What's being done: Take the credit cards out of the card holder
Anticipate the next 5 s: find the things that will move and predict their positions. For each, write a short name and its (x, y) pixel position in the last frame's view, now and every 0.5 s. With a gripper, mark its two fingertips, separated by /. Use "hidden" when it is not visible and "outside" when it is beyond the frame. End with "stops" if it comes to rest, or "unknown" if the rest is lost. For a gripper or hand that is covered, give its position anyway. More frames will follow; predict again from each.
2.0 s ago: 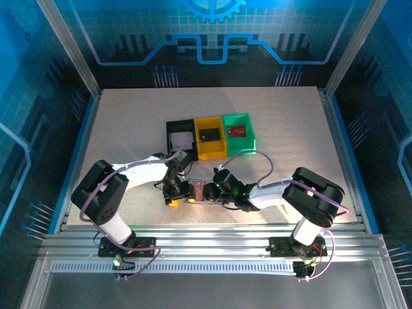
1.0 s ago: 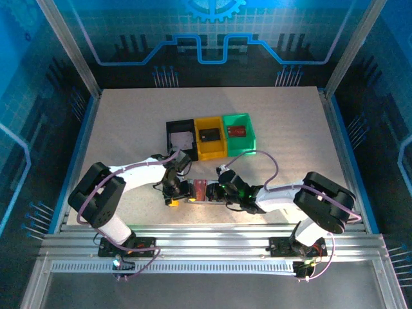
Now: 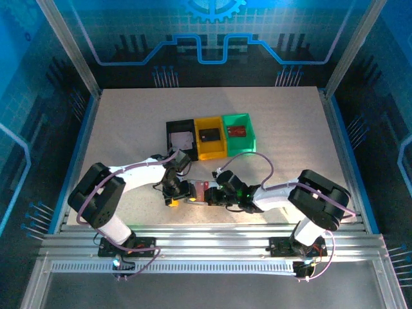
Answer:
red credit card: (202, 191) (202, 191) (201, 191) (201, 191) (202, 189) (204, 191) (207, 192) (210, 194) (206, 196) (202, 199) (199, 201)
robot's left gripper: (177, 206)/(192, 202) (177, 206)/(192, 202) (177, 206)/(192, 202) (178, 207)/(192, 203) (177, 207)/(192, 203) (178, 205)/(193, 201) (182, 191)/(198, 186) (181, 179)/(196, 175) (188, 187)/(199, 183) (196, 196)/(204, 193) (199, 196)/(202, 195)
robot's right gripper: (205, 195)/(205, 195) (204, 193)/(207, 192) (207, 193)/(212, 193) (203, 192)/(207, 192) (206, 190)/(206, 190) (214, 187)/(214, 187) (223, 186)/(223, 186) (216, 194)/(216, 194) (209, 198)/(209, 198) (207, 200)/(207, 200) (206, 200)/(206, 200)

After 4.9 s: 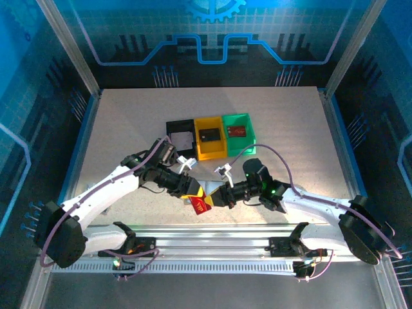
red credit card: (199, 201) (199, 201) (198, 199) (196, 191) (196, 186) (196, 185) (196, 184) (199, 179) (209, 172) (241, 154) (245, 144)
robot's left gripper: (199, 196)/(202, 195) (199, 195)/(200, 195) (199, 194)/(199, 194) (195, 186)/(195, 186) (192, 179)/(192, 179) (191, 179)/(191, 179) (191, 179)/(191, 179) (190, 180)/(191, 178) (182, 174)/(193, 168) (159, 160)/(180, 158) (152, 166)/(175, 164)
robot's right gripper: (206, 200)/(206, 200) (206, 200)/(206, 200) (208, 198)/(209, 196) (220, 191)/(224, 187) (213, 193)/(218, 190) (201, 192)/(205, 191) (200, 189)/(202, 188) (202, 186)/(202, 186) (217, 175)/(217, 175) (250, 160)/(250, 160) (248, 146)/(248, 146)

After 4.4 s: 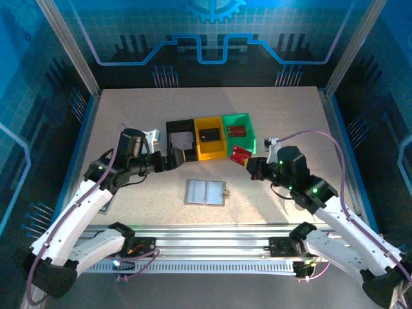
red credit card: (241, 156) (244, 146) (242, 138) (239, 132) (238, 131) (237, 130) (237, 130) (237, 131) (237, 133) stops
robot's left gripper: (163, 161)/(183, 157) (152, 166)/(175, 164) (151, 166)/(174, 164) (150, 166)/(173, 164) (150, 166)/(173, 164) (150, 166)/(173, 164) (150, 166)/(173, 164) (150, 166)/(173, 164) (150, 167)/(173, 165) (149, 167)/(172, 165) (155, 171)/(178, 169)
robot's right gripper: (247, 161)/(247, 161) (250, 150)/(250, 150) (245, 131)/(245, 131) (241, 134)/(241, 134) (237, 131)/(237, 131) (235, 131)/(235, 131) (235, 131)/(235, 131) (236, 130)/(238, 130) (237, 126)/(240, 127) (236, 126)/(241, 126) (221, 171)/(227, 170)

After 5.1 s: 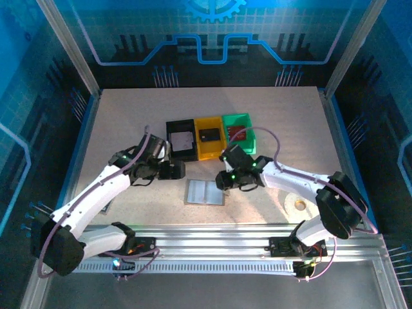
robot's left gripper: (159, 172)/(181, 172) (171, 184)/(192, 182) (183, 188)/(201, 184) (188, 194)/(205, 190) (190, 196)/(207, 193) (189, 196)/(206, 194) (186, 196)/(203, 195) (188, 195)/(204, 194) stops
robot's right gripper: (219, 183)/(225, 182) (213, 194)/(218, 193) (217, 194)/(219, 193) stops

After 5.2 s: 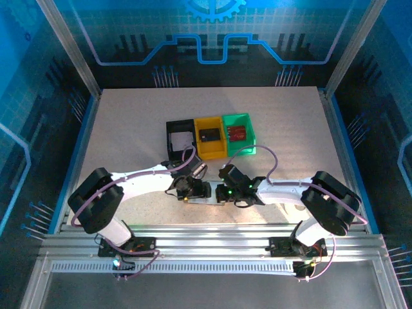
robot's left gripper: (191, 197)/(207, 196) (199, 193)/(214, 189) (208, 194)/(223, 190) (207, 192)/(222, 188) (201, 191)/(216, 188) (201, 192)/(213, 188) stops

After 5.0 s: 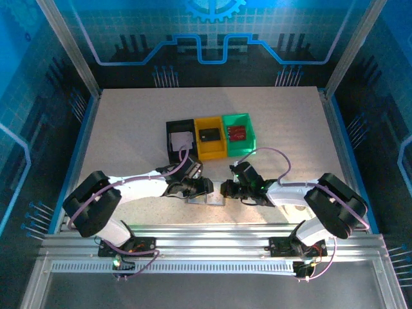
robot's left gripper: (203, 193)/(211, 190) (204, 192)/(211, 190) (206, 192)/(210, 190) (206, 191)/(209, 190) (203, 191)/(208, 190) (204, 192)/(207, 191) (204, 192)/(207, 191) (205, 190)/(205, 189) stops

